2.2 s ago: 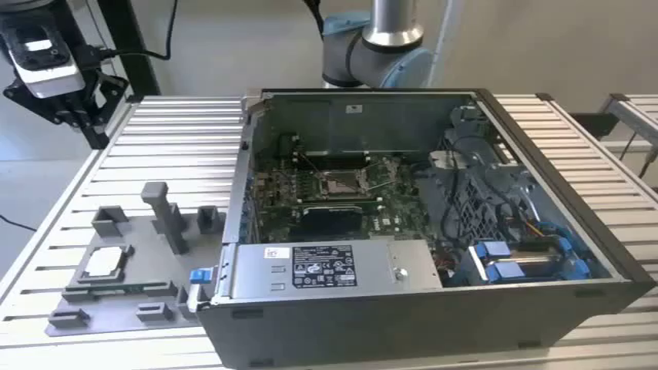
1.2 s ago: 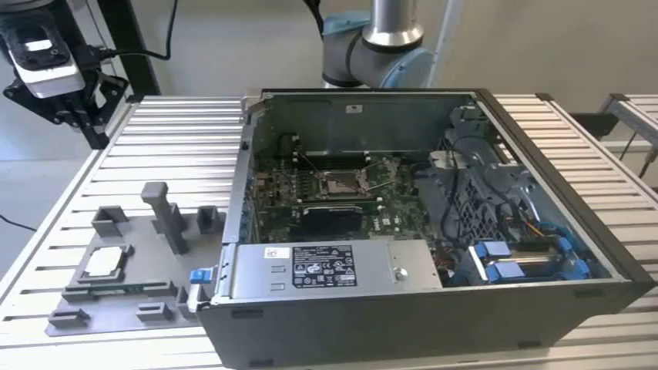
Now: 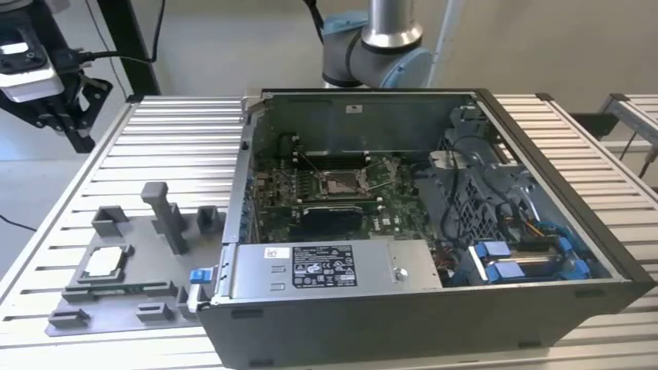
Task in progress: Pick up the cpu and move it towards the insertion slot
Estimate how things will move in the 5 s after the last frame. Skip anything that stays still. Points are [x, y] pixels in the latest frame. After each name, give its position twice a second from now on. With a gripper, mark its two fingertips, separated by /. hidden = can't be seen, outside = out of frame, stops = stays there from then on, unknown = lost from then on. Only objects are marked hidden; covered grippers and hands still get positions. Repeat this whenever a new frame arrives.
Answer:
gripper: [83, 145]/[83, 145] [76, 152]/[76, 152] [69, 160]/[69, 160] [62, 166]/[62, 166] [57, 171]/[57, 171] [56, 173]/[56, 173] [56, 173]/[56, 173] [56, 173]/[56, 173] [56, 173]/[56, 173] [90, 165]/[9, 166] [90, 165]/[9, 166]

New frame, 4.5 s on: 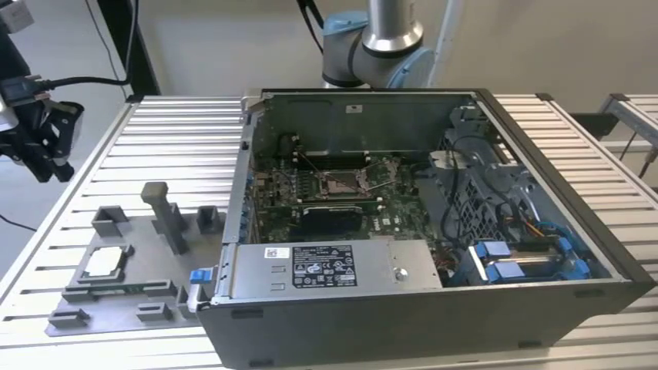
gripper: [90, 165]/[9, 166] [90, 165]/[9, 166] [90, 165]/[9, 166] [90, 165]/[9, 166] [91, 166]/[10, 168] [93, 171]/[14, 172] [96, 176]/[18, 178] [97, 178]/[19, 180] [97, 178]/[20, 180] [98, 180]/[21, 181] [101, 183]/[25, 184]

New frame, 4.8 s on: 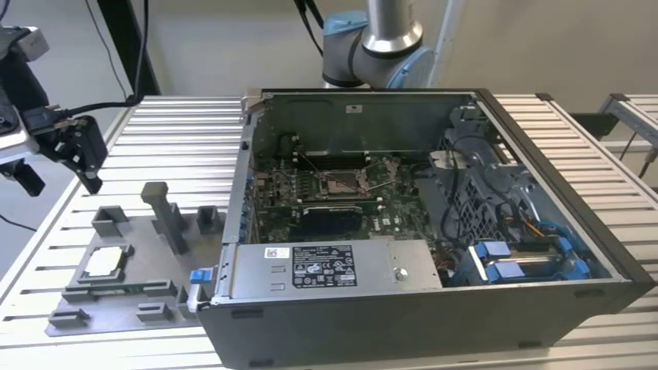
gripper: [100, 181]/[23, 183] [102, 184]/[26, 186] [104, 187]/[29, 189] [106, 190]/[32, 191] [108, 192]/[35, 193] [110, 193]/[38, 194] [112, 194]/[41, 195] [113, 196]/[43, 197] [115, 199]/[46, 201] [117, 203]/[48, 204] [118, 206]/[50, 207]

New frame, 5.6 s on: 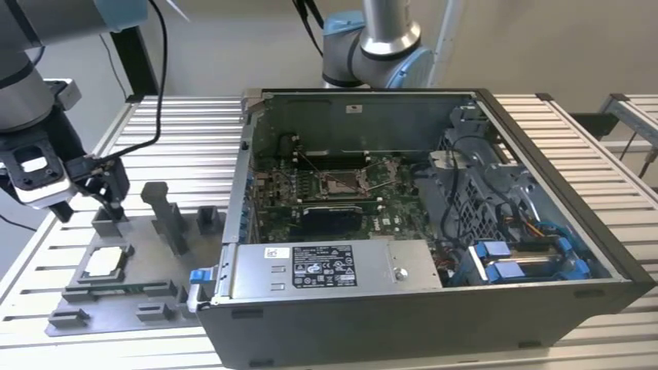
gripper: [120, 209]/[53, 211] [121, 211]/[54, 212] [121, 211]/[54, 212] [121, 211]/[54, 213] [121, 213]/[55, 214] [123, 216]/[57, 217] [125, 220]/[60, 221] [125, 224]/[60, 226] [125, 229]/[60, 231] stops

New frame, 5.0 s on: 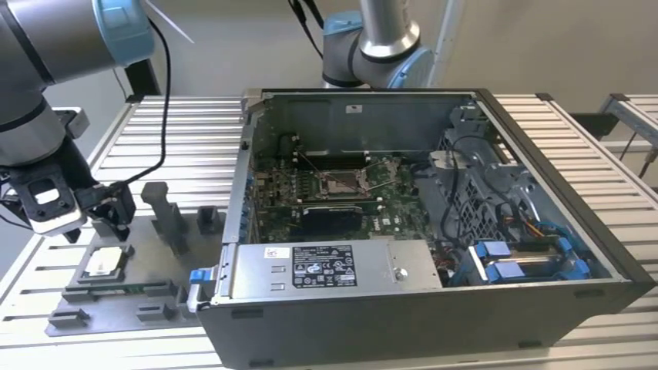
gripper: [125, 230]/[60, 232] [125, 232]/[61, 234] [125, 234]/[60, 237] [122, 237]/[58, 239] [122, 242]/[58, 244] [122, 246]/[59, 248] [122, 248]/[59, 251] [123, 250]/[60, 253] [124, 252]/[62, 256] stops

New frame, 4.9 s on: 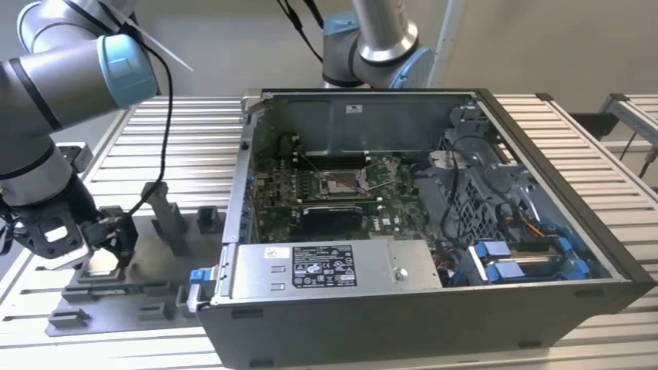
silver square cpu: [103, 261] [103, 261] [103, 261] [103, 261] [103, 261] [103, 261] [103, 261] [103, 261] [101, 260] [99, 257] [94, 251]
gripper: [126, 256]/[64, 259] [126, 255]/[64, 259] [126, 255]/[64, 258] [125, 255]/[63, 258] [125, 255]/[63, 258] [98, 261]/[98, 261] [98, 260]/[98, 260] [98, 260]/[98, 260] [97, 260]/[97, 260] [95, 256]/[95, 256] [91, 251]/[91, 251]

